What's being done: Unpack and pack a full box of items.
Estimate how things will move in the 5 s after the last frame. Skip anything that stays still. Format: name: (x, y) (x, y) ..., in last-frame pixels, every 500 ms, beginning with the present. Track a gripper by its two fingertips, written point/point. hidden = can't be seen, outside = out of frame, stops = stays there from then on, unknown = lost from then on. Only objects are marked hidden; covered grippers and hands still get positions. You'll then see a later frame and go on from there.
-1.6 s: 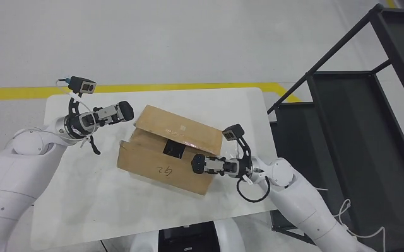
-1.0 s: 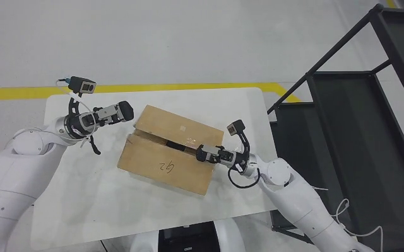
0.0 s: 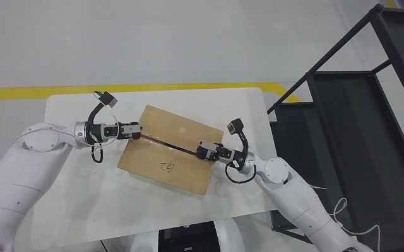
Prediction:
robot's right gripper: (203, 143)/(198, 150) (206, 144)/(200, 150) (240, 134)/(230, 139) (242, 133)/(253, 142) (237, 143)/(257, 148) (236, 143)/(258, 148) (241, 142)/(267, 145) (241, 145)/(262, 145) (243, 145)/(254, 144) (246, 144)/(247, 144) (249, 139)/(249, 139)

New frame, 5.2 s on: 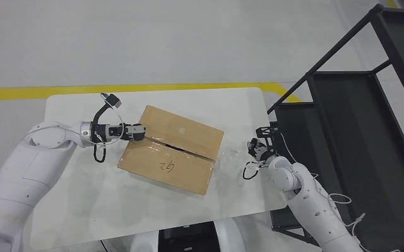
clear tape strip: (229, 156) (229, 156) (229, 156) (229, 156) (230, 155) (228, 155) (223, 155) (219, 154) (215, 153) (207, 152) (184, 152)
robot's right gripper: (246, 142)/(251, 142) (232, 146)/(255, 143) (235, 145)/(246, 143) (241, 144)/(242, 144) (244, 138)/(245, 138) (241, 142)/(241, 142) (226, 140)/(226, 140) (215, 138)/(215, 138) (215, 138)/(215, 138) (193, 135)/(193, 135) (156, 136)/(156, 136)

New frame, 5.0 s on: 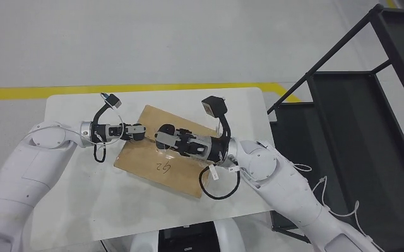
robot's right gripper: (156, 136)/(156, 136) (153, 130)/(153, 130) (155, 134)/(156, 134) (163, 136)/(163, 135) (163, 140)/(163, 140) (163, 130)/(163, 130) (159, 140)/(174, 124) (164, 135)/(181, 116) (172, 147)/(183, 122) (187, 165)/(192, 153) (190, 161)/(190, 161)

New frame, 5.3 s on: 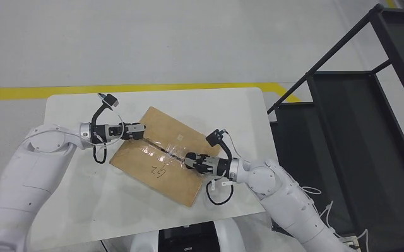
robot's left gripper: (143, 131)/(144, 127) (139, 130)/(140, 126) (134, 129)/(134, 126) (130, 129)/(129, 127) (140, 127)/(146, 133) (139, 115)/(155, 132) (131, 114)/(158, 135) (132, 114)/(160, 136) (137, 115)/(162, 135) (137, 120)/(164, 144) (135, 119)/(164, 142)
robot's right gripper: (184, 160)/(184, 160) (169, 157)/(169, 157) (154, 153)/(154, 153) (155, 150)/(155, 149) (176, 150)/(177, 149) stops

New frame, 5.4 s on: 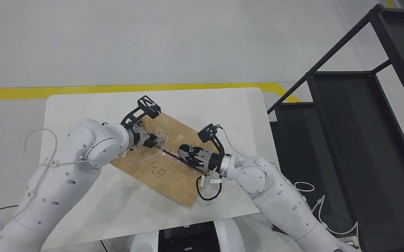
brown cardboard box: (166, 157) (172, 162) (179, 168) stops
clear tape strip: (177, 155) (182, 158) (187, 161) stops
robot's left gripper: (142, 122)/(166, 143) (156, 128)/(157, 128) (158, 133)/(159, 133) (149, 120)/(172, 144) (157, 123)/(173, 141) (161, 126)/(171, 138) (160, 131)/(166, 139) (161, 129)/(170, 139) (167, 139)/(175, 149) (165, 137)/(173, 145) (169, 140)/(169, 140)
robot's right gripper: (177, 151)/(178, 151) (177, 151)/(178, 151) (177, 151)/(178, 151) (177, 151)/(178, 151) (177, 151)/(178, 151) (177, 151)/(178, 151) (177, 151)/(178, 151) (177, 151)/(178, 151) (190, 144)/(190, 144) (211, 141)/(211, 141) (224, 146)/(223, 146)

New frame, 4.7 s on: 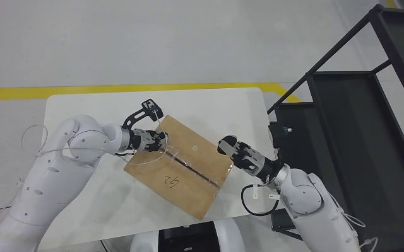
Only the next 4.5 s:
robot's left gripper: (168, 141)/(169, 142) (165, 134)/(166, 134) (155, 136)/(156, 136) (152, 124)/(169, 142) (156, 125)/(174, 145) (164, 131)/(173, 141) (168, 137)/(169, 138) (170, 132)/(170, 133) (164, 133)/(164, 133) (156, 126)/(171, 142)
robot's right gripper: (218, 142)/(218, 142) (215, 152)/(215, 152) (201, 154)/(201, 154) (200, 154)/(200, 154) (200, 154)/(200, 154) (200, 154)/(200, 154) (201, 155)/(201, 154) (194, 159)/(194, 158) (186, 159)/(186, 159) (183, 158)/(183, 158)

